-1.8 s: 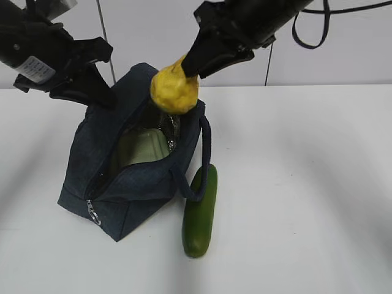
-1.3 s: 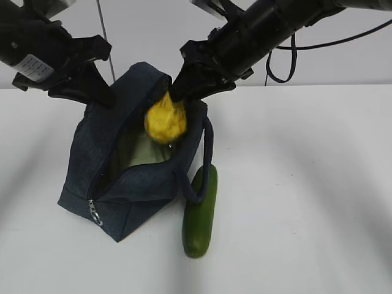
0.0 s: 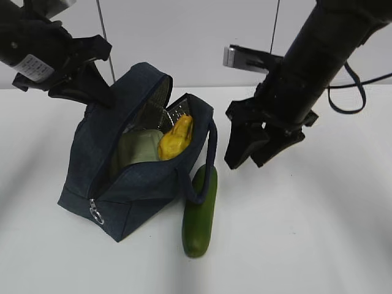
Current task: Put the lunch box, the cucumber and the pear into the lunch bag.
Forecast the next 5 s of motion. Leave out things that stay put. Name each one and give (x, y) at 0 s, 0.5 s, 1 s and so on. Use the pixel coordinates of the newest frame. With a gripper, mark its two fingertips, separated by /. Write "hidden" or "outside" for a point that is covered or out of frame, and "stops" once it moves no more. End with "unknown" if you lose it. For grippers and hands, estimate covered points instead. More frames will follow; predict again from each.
dark blue lunch bag: (135, 154) (135, 154) (135, 154) (135, 154) (135, 154) (130, 154) (121, 155) (114, 156) (112, 156) stops
yellow pear: (176, 139) (176, 139) (176, 139) (176, 139) (176, 139) (172, 134) (166, 128) (162, 125) stops
pale green lunch box: (140, 157) (140, 157) (140, 157) (140, 157) (140, 157) (136, 157) (130, 156) (126, 155) stops
robot's left gripper: (112, 104)/(112, 104) (113, 104)/(113, 104) (113, 104)/(113, 104) (113, 104)/(113, 104) (113, 104)/(113, 104) (105, 108)/(105, 108) (81, 113)/(81, 113) (66, 115)/(67, 115) (58, 118)/(58, 118) stops
robot's right gripper: (230, 162)/(252, 160) (206, 180)/(231, 181) (209, 191)/(233, 191) (212, 186)/(236, 186) (211, 189)/(234, 189) (210, 189)/(233, 189) (206, 187)/(229, 188) (195, 174)/(217, 177) (181, 190)/(204, 191) (181, 199)/(204, 200) (184, 203)/(202, 203)

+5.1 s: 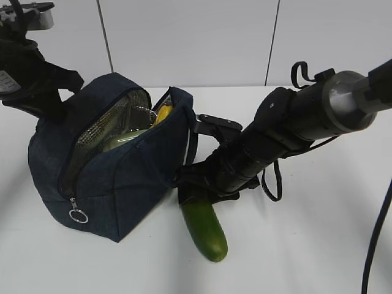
dark blue lunch bag: (111, 157) (111, 157) (114, 156) (119, 155) (124, 154) stops
yellow pear: (160, 124) (160, 124) (160, 125) (162, 127) (164, 131) (164, 133) (164, 136) (164, 138) (162, 138) (161, 138) (162, 134)
green cucumber: (200, 216) (214, 219) (228, 188) (233, 147) (211, 111) (170, 94) (151, 101) (141, 118) (129, 118) (124, 125) (126, 138)
pale green lunch box: (124, 155) (124, 155) (126, 155) (128, 156) (131, 157) (133, 158) (133, 159) (133, 160) hidden hidden (134, 158)
robot's left gripper: (60, 119)/(60, 119) (60, 119)/(61, 119) (70, 119)/(71, 119) (88, 114)/(88, 114) (98, 109)/(98, 109) (101, 101)/(101, 101) (102, 99)/(102, 99) stops
robot's right gripper: (184, 204)/(202, 204) (193, 204)/(210, 201) (202, 183)/(218, 179) (214, 137)/(232, 132) (190, 67)/(210, 72) (155, 62)/(173, 74) (146, 78)/(162, 90) (131, 93)/(149, 107) (120, 88)/(140, 103) (111, 97)/(136, 112) (121, 68)/(151, 77)

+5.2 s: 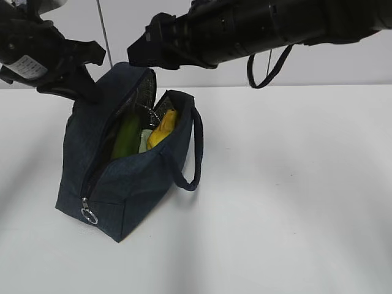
dark blue lunch bag: (125, 153) (124, 154) (122, 154) (120, 155) (115, 157) (111, 159) (114, 157) (115, 157) (120, 156) (131, 155) (151, 155)
yellow pear: (163, 132) (162, 130) (162, 129) (161, 128) (157, 127) (154, 126) (154, 127) (154, 127) (154, 128) (160, 132) (176, 129)
green cucumber: (126, 141) (122, 140) (121, 140) (120, 140) (115, 141) (112, 142) (113, 143) (114, 143) (117, 143) (121, 145) hidden
pale green lunch box: (134, 158) (132, 157) (131, 157) (130, 157) hidden hidden (125, 157) (125, 158) (127, 158) hidden hidden
robot's left gripper: (98, 99)/(98, 99) (93, 103)/(93, 103) (92, 103)/(92, 103) (88, 106)/(88, 106) (71, 123)/(82, 123) (36, 128)/(55, 129) (28, 149)/(43, 150) (29, 163)/(44, 164) (68, 160)/(69, 160) (111, 142)/(111, 142) (154, 134)/(154, 134)
robot's right gripper: (133, 57)/(160, 58) (186, 76)/(192, 72) (248, 114)/(248, 114) (278, 142)/(278, 142) (270, 146)/(270, 146) (269, 154)/(269, 154) (268, 152)/(268, 152) (267, 151)/(267, 151) (267, 151)/(267, 151) (271, 150)/(271, 150) (286, 145)/(286, 145)

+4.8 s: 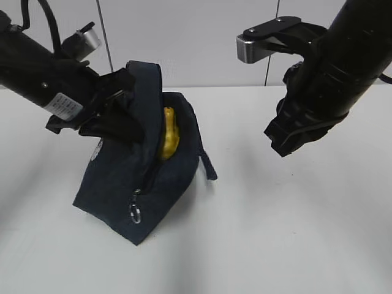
dark blue lunch bag: (140, 156) (166, 153) (156, 161) (151, 164) (150, 160) stops
yellow pear: (167, 134) (188, 123) (176, 124) (169, 124) stops
robot's left gripper: (141, 139)/(141, 139) (168, 126)/(168, 125) (152, 159)/(153, 159) (133, 177)/(134, 177) (138, 162)/(138, 162) (140, 158)/(141, 158) stops
robot's right gripper: (277, 149)/(277, 149) (290, 148)/(290, 148) (278, 200)/(278, 200) (212, 217)/(212, 217) (188, 239)/(191, 233) (185, 241)/(188, 230) (183, 235)/(185, 222) (181, 241)/(183, 227) (176, 239)/(179, 227) (170, 230)/(173, 217) (170, 232)/(172, 220)

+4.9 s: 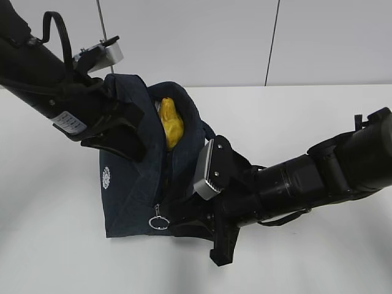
robot's right gripper: (170, 232)/(172, 219) (169, 228)/(171, 215) (173, 226)/(175, 214) (168, 221)/(171, 209) (159, 235)/(161, 222) (157, 230)/(160, 218) (163, 221)/(163, 221) (159, 231)/(159, 231) (154, 219)/(154, 219) (154, 206)/(154, 206) (149, 182)/(149, 182)

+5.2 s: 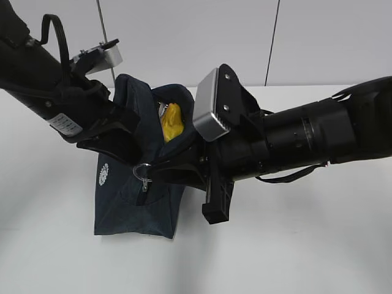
dark blue lunch bag: (143, 156) (146, 155) (150, 153) (150, 151) (150, 149) (151, 148) (151, 148) (149, 149) (148, 150) (148, 146) (148, 145)
yellow pear: (172, 125) (173, 124) (172, 123) (171, 122) (170, 122) (169, 121) (169, 121) (167, 121) (165, 120) (165, 116) (165, 116)
robot's left gripper: (137, 161)/(138, 161) (137, 161)/(138, 161) (139, 160)/(139, 160) (142, 160)/(142, 160) (126, 143)/(133, 143) (124, 151)/(136, 150) (147, 161)/(158, 162) (145, 159)/(145, 159) (129, 173)/(129, 173) (124, 178)/(124, 178) (124, 160)/(134, 163)
robot's right gripper: (150, 172)/(150, 172) (156, 148)/(156, 148) (160, 117)/(160, 117) (161, 108)/(161, 108) (161, 104)/(161, 104) (160, 104)/(160, 104) (156, 104)/(156, 104) (156, 104)/(156, 104) (157, 100)/(157, 100) (155, 92)/(155, 92) (155, 92)/(155, 92)

